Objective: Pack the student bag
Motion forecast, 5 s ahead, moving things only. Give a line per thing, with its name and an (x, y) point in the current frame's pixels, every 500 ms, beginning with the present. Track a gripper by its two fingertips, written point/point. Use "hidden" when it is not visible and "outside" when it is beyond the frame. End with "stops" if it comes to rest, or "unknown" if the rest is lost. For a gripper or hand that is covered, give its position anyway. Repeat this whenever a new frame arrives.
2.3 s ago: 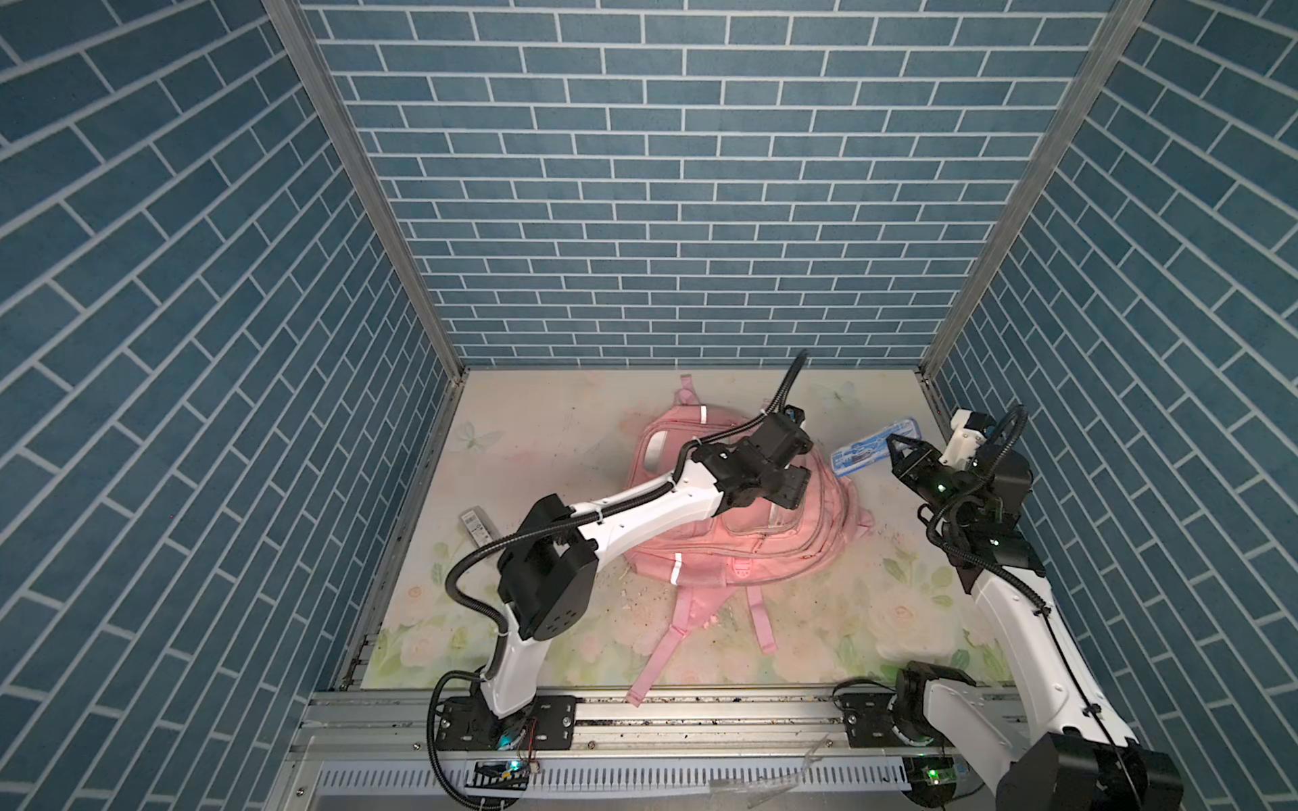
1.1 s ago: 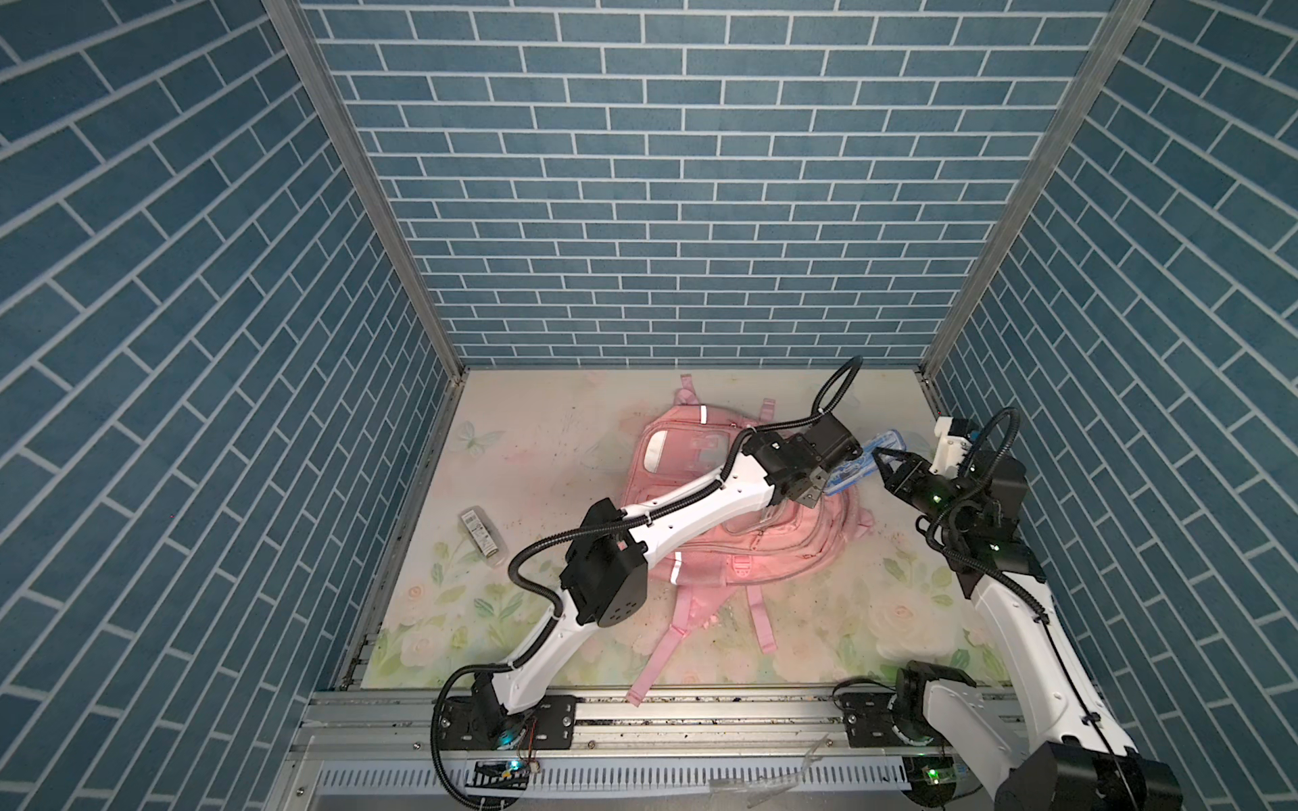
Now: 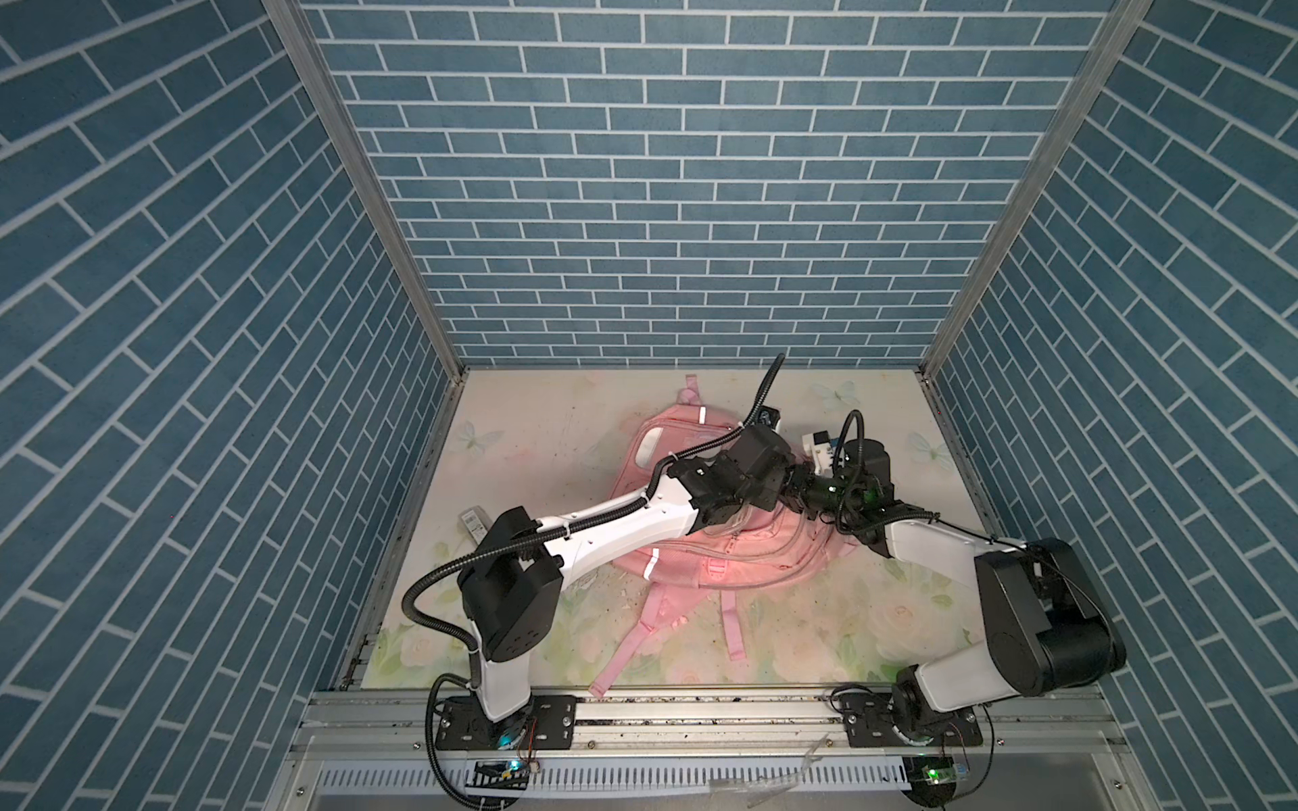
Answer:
small grey-white case: (481, 531) (481, 531) (481, 531) (481, 531) (481, 531) (481, 531) (482, 532) (492, 532) (533, 511) (621, 474) (698, 459)
robot's left gripper: (764, 470)/(765, 470) (759, 466)/(760, 466) (745, 459)/(773, 465) (621, 427)/(659, 423) (483, 532)/(518, 511) (463, 557)/(496, 535) (472, 550)/(500, 532) (492, 538)/(513, 528) (527, 534)/(548, 527) (612, 483)/(633, 484) (706, 479)/(727, 487)
robot's right gripper: (757, 478)/(759, 482) (761, 457)/(777, 476) (826, 450)/(849, 465) (857, 451)/(884, 462) (853, 456)/(882, 467) (852, 462)/(880, 474) (851, 465)/(879, 477) (848, 467)/(874, 478) (846, 463)/(870, 475) (828, 436)/(845, 447) (767, 426)/(778, 435)

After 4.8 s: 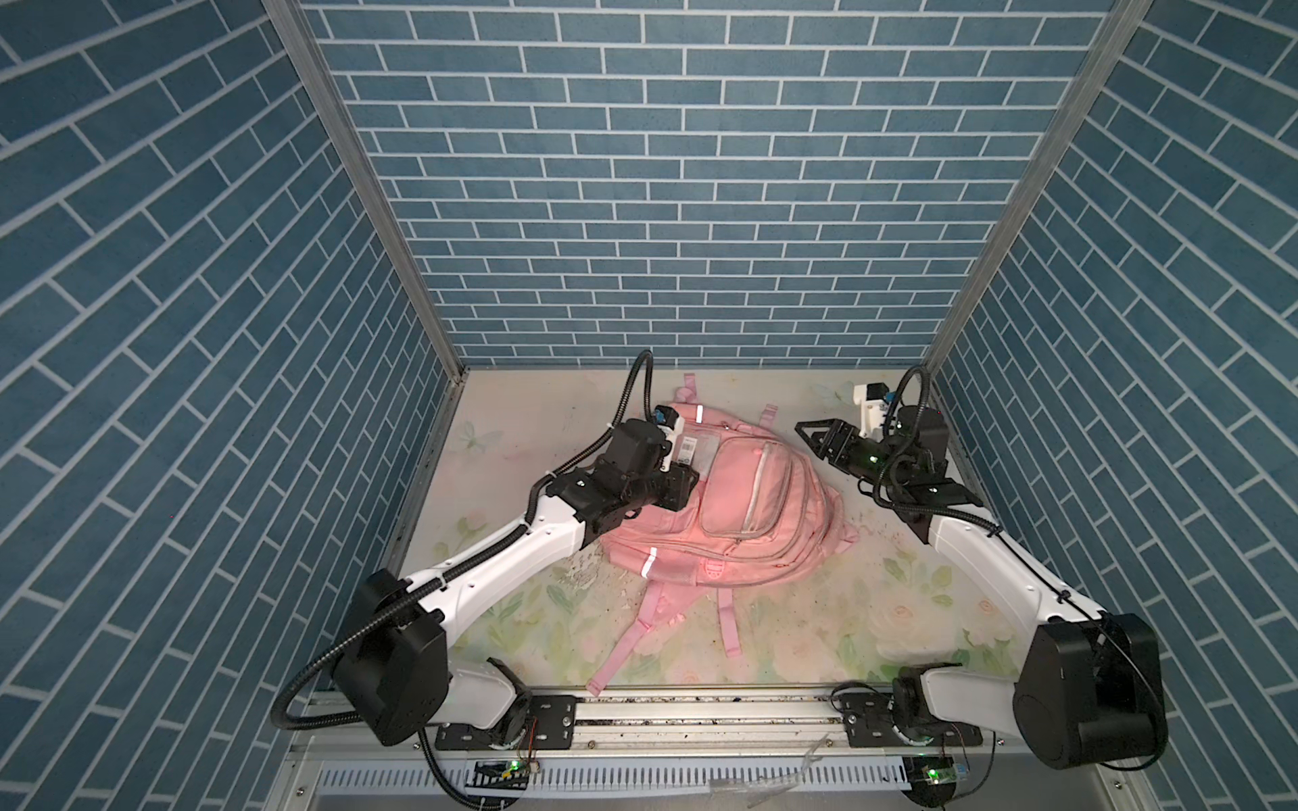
small grey-white case: (685, 460) (717, 458) (742, 456) (764, 451) (846, 448) (857, 457) (868, 467) (855, 471) (793, 472) hidden hidden
robot's left gripper: (679, 473)/(700, 478) (723, 475)/(744, 482) (735, 470)/(755, 478) (727, 467)/(759, 479) (760, 477)/(792, 494) (784, 497)/(814, 518) (779, 500)/(802, 515) (776, 490)/(777, 491) (757, 480)/(758, 480) stops
robot's right gripper: (795, 426)/(808, 436) (745, 443)/(754, 451) (744, 450)/(747, 454) (769, 440)/(772, 443) (873, 434)/(877, 438) (884, 452)/(888, 457) (884, 457)/(887, 462) (877, 457)/(880, 461) (795, 461)/(798, 464) (779, 468)/(783, 472) (752, 470)/(762, 481)

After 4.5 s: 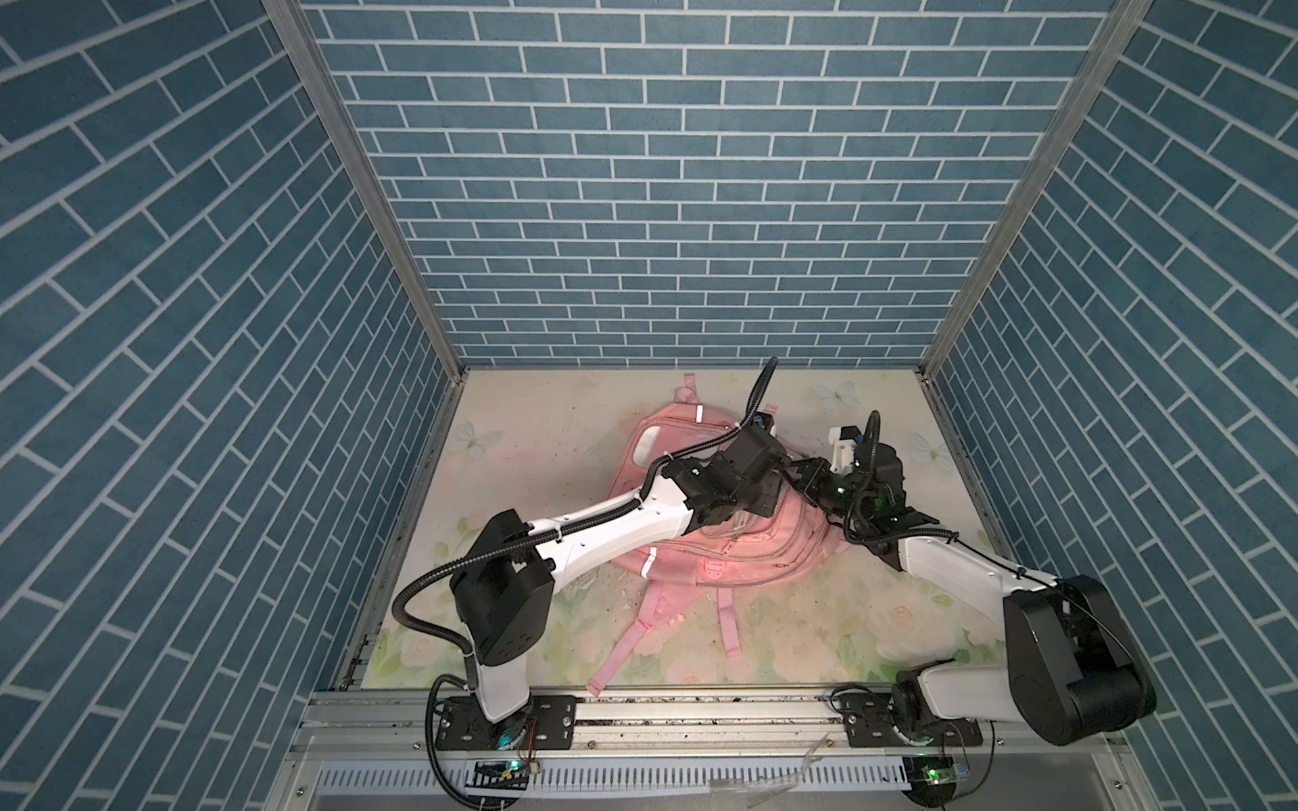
robot's left gripper: (763, 482)/(764, 482) (766, 483)/(767, 483) (767, 482)/(768, 483) (743, 469)/(766, 485) (691, 519)/(702, 547) (705, 518)/(710, 547) (722, 537)/(722, 537) (742, 530)/(743, 531) (760, 523)/(761, 524) (766, 524)/(766, 524) (770, 522)/(771, 523)
robot's right gripper: (780, 467)/(783, 471) (753, 472)/(762, 481) (779, 461)/(797, 478) (824, 468)/(844, 484) (811, 491)/(830, 506) (799, 505)/(816, 519) (797, 514)/(807, 523) (810, 470)/(826, 480) (808, 502)/(823, 499) (776, 525)/(788, 519) (773, 527)/(788, 521)

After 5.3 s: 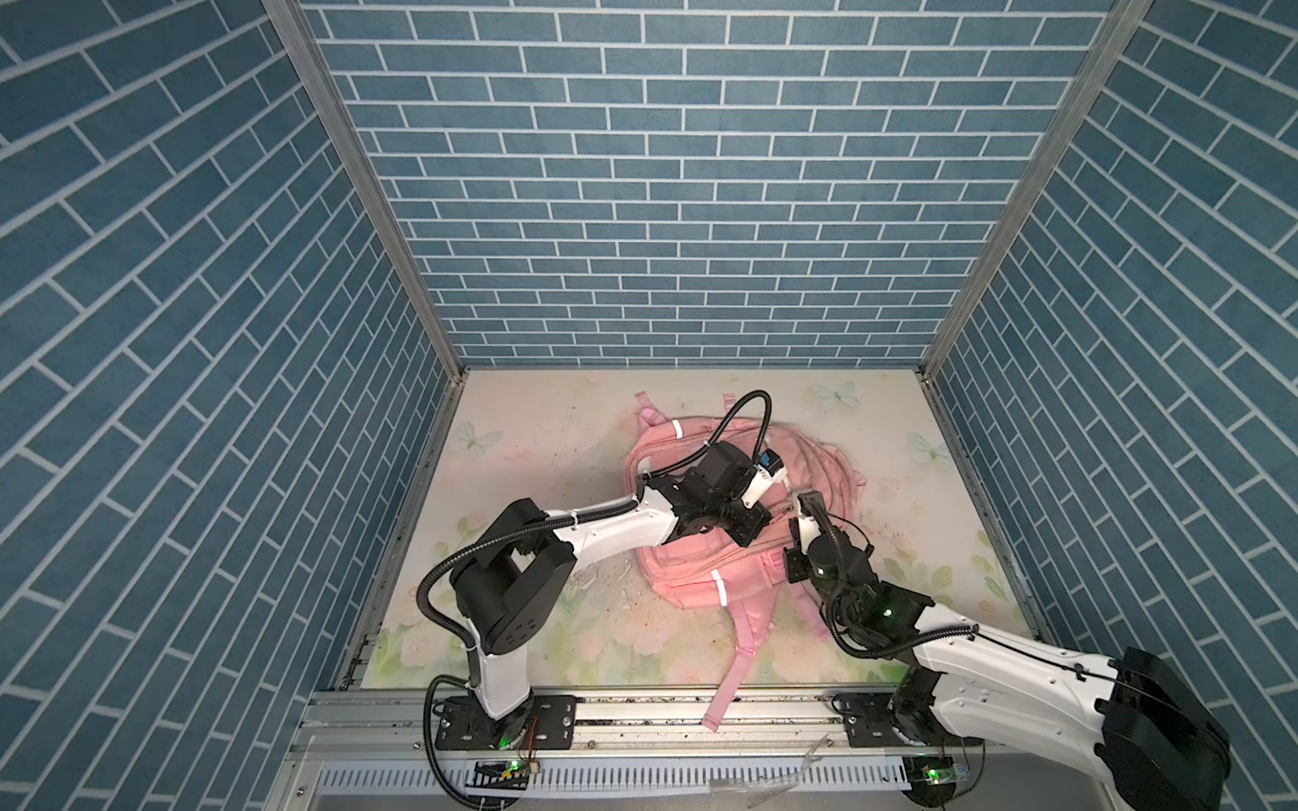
robot's left gripper: (770, 520)/(770, 521) (769, 520)/(770, 521) (775, 520)/(783, 526) (772, 500)/(784, 507) (724, 477)/(738, 481) (721, 479)/(736, 483) (718, 487)/(733, 490) stops
robot's right gripper: (791, 523)/(794, 523) (789, 520)/(795, 518) (794, 515)/(809, 514) (805, 512)/(820, 518) (780, 523)/(798, 531) (780, 531)/(793, 537) stops

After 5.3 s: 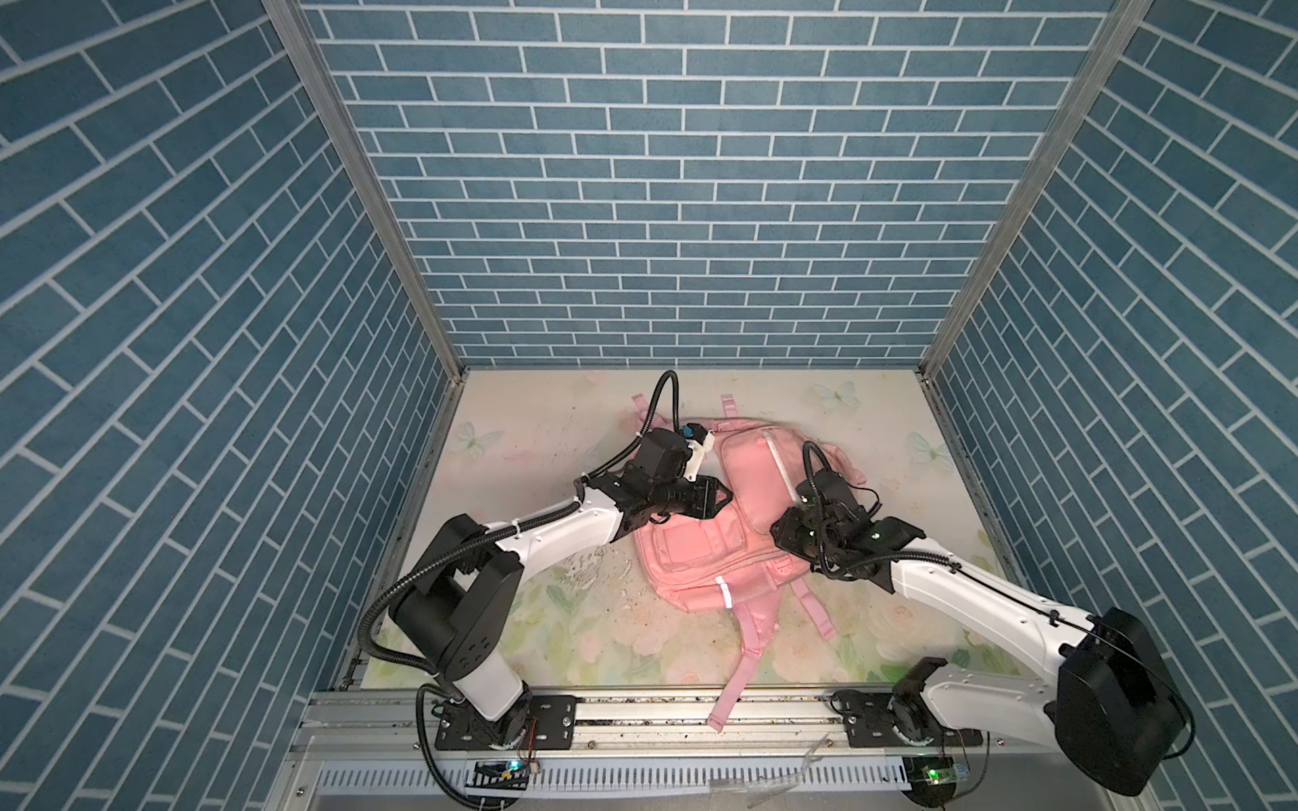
robot's left gripper: (716, 494)/(732, 497) (717, 498)/(732, 502) (715, 501)/(731, 505) (715, 500)/(731, 504) (715, 500)/(731, 504) (715, 500)/(731, 504) (712, 501)/(730, 504) (728, 513)/(750, 513) (751, 519)/(767, 539) (766, 515)/(779, 540) (769, 527)/(770, 528)
robot's right gripper: (774, 528)/(789, 535) (776, 523)/(795, 530) (783, 525)/(799, 530) (777, 544)/(792, 548) (777, 537)/(791, 542) (783, 534)/(793, 538) (787, 536)/(789, 537) (790, 536)/(792, 537) stops

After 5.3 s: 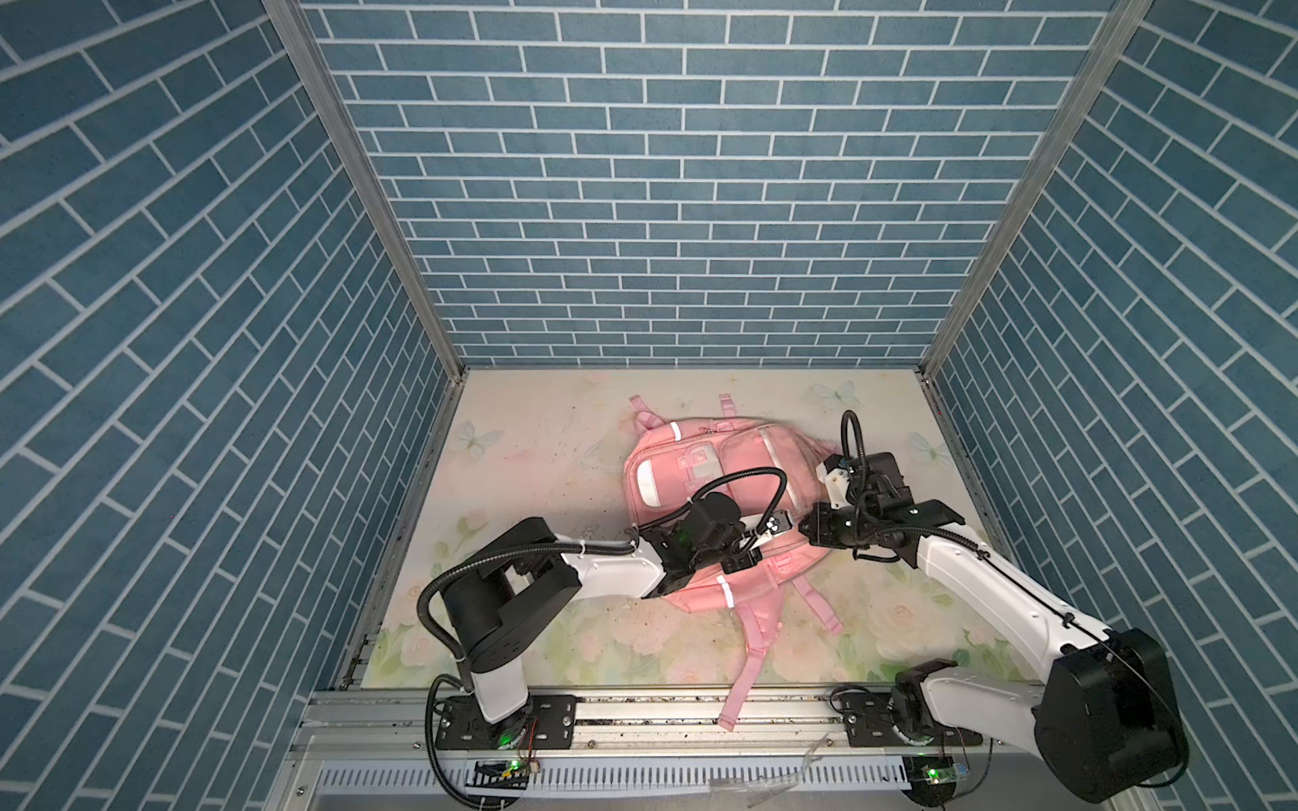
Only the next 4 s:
pink backpack: (732, 511) (720, 513) (714, 497) (714, 489) (713, 489) (713, 488) (721, 485) (724, 478) (717, 473)
robot's left gripper: (763, 529)/(763, 530) (736, 530)/(736, 531) (712, 513)/(712, 514) (683, 495)/(701, 503) (693, 530)/(711, 511) (715, 528)/(724, 511) (717, 508)/(717, 508) (698, 494)/(699, 493) (661, 462)/(669, 458)
robot's right gripper: (803, 528)/(805, 528) (806, 513)/(807, 513) (781, 513)/(783, 512) (772, 522)/(774, 522) (765, 529)/(766, 529) (761, 535)/(762, 534) (770, 528)/(771, 528) (782, 505)/(783, 504) (748, 510)/(749, 509)

